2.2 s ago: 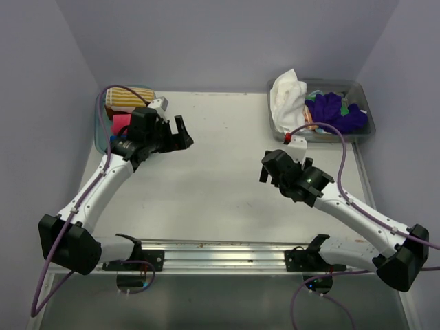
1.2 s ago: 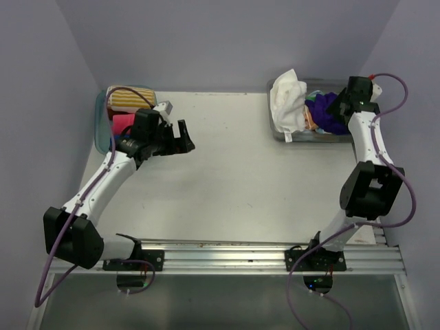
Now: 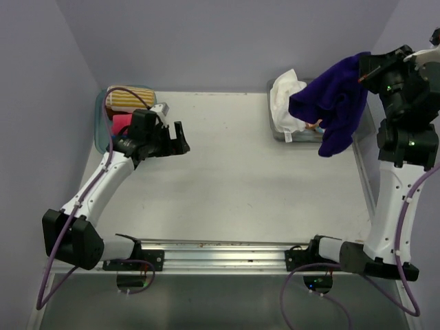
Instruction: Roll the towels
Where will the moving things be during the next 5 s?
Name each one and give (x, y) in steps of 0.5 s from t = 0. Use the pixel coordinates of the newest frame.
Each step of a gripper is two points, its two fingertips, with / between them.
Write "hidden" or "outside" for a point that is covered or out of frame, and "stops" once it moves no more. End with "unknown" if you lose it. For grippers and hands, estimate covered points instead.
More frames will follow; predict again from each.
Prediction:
purple towel: (333, 102) (260, 154) (230, 175) (230, 172) (224, 146) (221, 120) (256, 170) (256, 170) (255, 170) (253, 168) (252, 166)
robot's left gripper: (167, 151)/(189, 149) (154, 151)/(177, 146) (188, 166)/(209, 167) (204, 186)/(211, 186) (200, 151)/(200, 151) (180, 115)/(181, 115) (178, 156)/(196, 153) (184, 166)/(201, 163) (201, 158)/(201, 158) (199, 142)/(199, 142) (192, 160)/(207, 155)
robot's right gripper: (363, 56)/(363, 57) (238, 138)/(247, 138) (254, 167)/(271, 169) (265, 179)/(267, 179) (265, 147)/(265, 147) (280, 124)/(280, 124) (275, 156)/(292, 160) (289, 189)/(305, 198) (291, 196)/(294, 198) (295, 177)/(295, 177) (295, 181)/(295, 181)

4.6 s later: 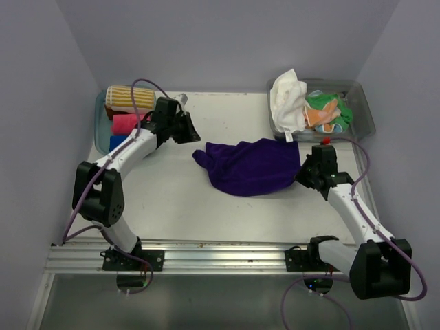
purple towel: (252, 167) (251, 162) (248, 148) (245, 150) (242, 177) (242, 177) (242, 177) (231, 180) stops
robot's left gripper: (198, 140)/(200, 139) (195, 163)/(207, 159) (196, 127)/(196, 127) (168, 131)/(178, 129) (159, 159)/(170, 157) (162, 190)/(173, 185) (173, 190)/(173, 190) (147, 193)/(162, 185) (150, 202)/(162, 195) (156, 194)/(163, 189) (161, 188)/(161, 188)
robot's right gripper: (295, 177)/(295, 177) (295, 181)/(295, 181) (300, 164)/(300, 164) (309, 160)/(309, 160) (301, 188)/(310, 193) (300, 186)/(309, 191) (295, 192)/(308, 200) (293, 198)/(306, 207) (292, 197)/(305, 206) (291, 200)/(304, 209) (293, 207)/(306, 216)

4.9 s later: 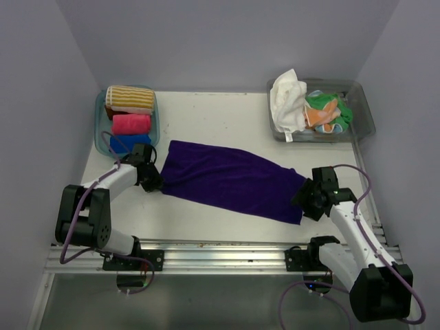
purple towel: (231, 180) (231, 180) (231, 180) (230, 179) (231, 179) (231, 179) (234, 159) (239, 156) (232, 176) (230, 183) (231, 179)
robot's left gripper: (162, 188)/(162, 188) (160, 185)/(160, 185) (161, 185)/(161, 185) (162, 185)/(162, 185) (162, 185)/(162, 185) (162, 185)/(162, 185) (157, 137)/(157, 137) (138, 113)/(138, 113) (124, 130)/(124, 130) (161, 157)/(161, 157) (162, 154)/(162, 154)
robot's right gripper: (291, 204)/(304, 214) (295, 219)/(306, 229) (293, 218)/(299, 223) (291, 210)/(299, 219) (292, 214)/(302, 223) (295, 216)/(295, 217) (312, 171)/(313, 172) (356, 155)/(357, 156) (357, 175)/(358, 175) (305, 162)/(306, 162) (303, 159)/(304, 159)

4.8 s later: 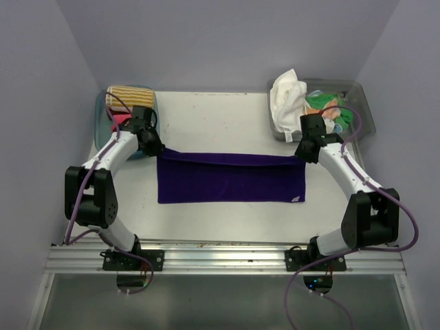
purple towel: (231, 178) (232, 180) (232, 183) (233, 185) stops
robot's left gripper: (162, 153)/(162, 153) (161, 168)/(161, 168) (163, 184)/(163, 184) (166, 181)/(166, 181) (166, 193)/(166, 193) (160, 195)/(166, 191) (159, 172)/(164, 169) (173, 186)/(175, 185) (162, 180)/(172, 175) (156, 192)/(167, 187) (170, 186)/(170, 186)
robot's right gripper: (303, 158)/(304, 158) (305, 172)/(306, 172) (305, 184)/(305, 185) (307, 185)/(307, 185) (308, 192)/(308, 192) (306, 191)/(318, 196) (303, 183)/(312, 187) (296, 187)/(302, 190) stops

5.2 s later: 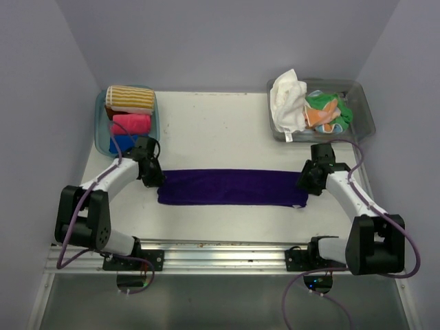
purple towel: (232, 188) (227, 183) (221, 181) (202, 177) (211, 180) (220, 182) (223, 183) (224, 183) (225, 184) stops
robot's left gripper: (162, 185)/(162, 185) (164, 162)/(164, 162) (159, 153)/(159, 153) (147, 148)/(147, 148) (186, 152)/(186, 152) (230, 171)/(230, 171) (243, 176)/(243, 176) (250, 179)/(250, 179) (254, 180)/(254, 180) (258, 181)/(258, 181) (253, 178)/(266, 179)
robot's right gripper: (299, 188)/(307, 191) (299, 191)/(306, 194) (292, 193)/(294, 194) (268, 190)/(270, 190) (261, 189)/(262, 190) (260, 189)/(262, 190) (260, 189)/(263, 190) (261, 189)/(263, 190) (261, 189)/(263, 190) (261, 190)/(263, 190) (271, 195)/(275, 196)

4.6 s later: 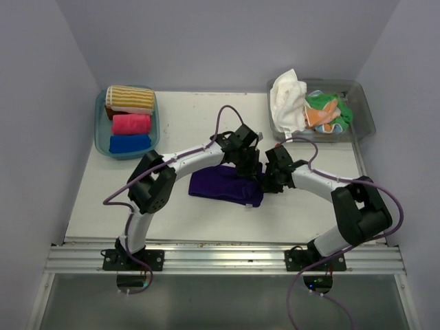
robot's left gripper: (257, 181)/(260, 181) (252, 171)/(265, 171) (218, 169)/(229, 167) (214, 181)/(223, 179) (212, 184)/(222, 182) (212, 184)/(221, 182) (212, 183)/(221, 181) (214, 175)/(223, 173) (210, 171)/(218, 169) (188, 199)/(197, 197) (191, 184)/(202, 182)
robot's right gripper: (262, 190)/(264, 191) (275, 194)/(279, 195) (268, 186)/(274, 188) (260, 194)/(266, 196) (259, 198)/(262, 199) (260, 198)/(260, 198) (267, 201)/(267, 201) (270, 194)/(274, 195) (271, 187)/(272, 187) (248, 159)/(250, 160) (238, 150)/(247, 152)

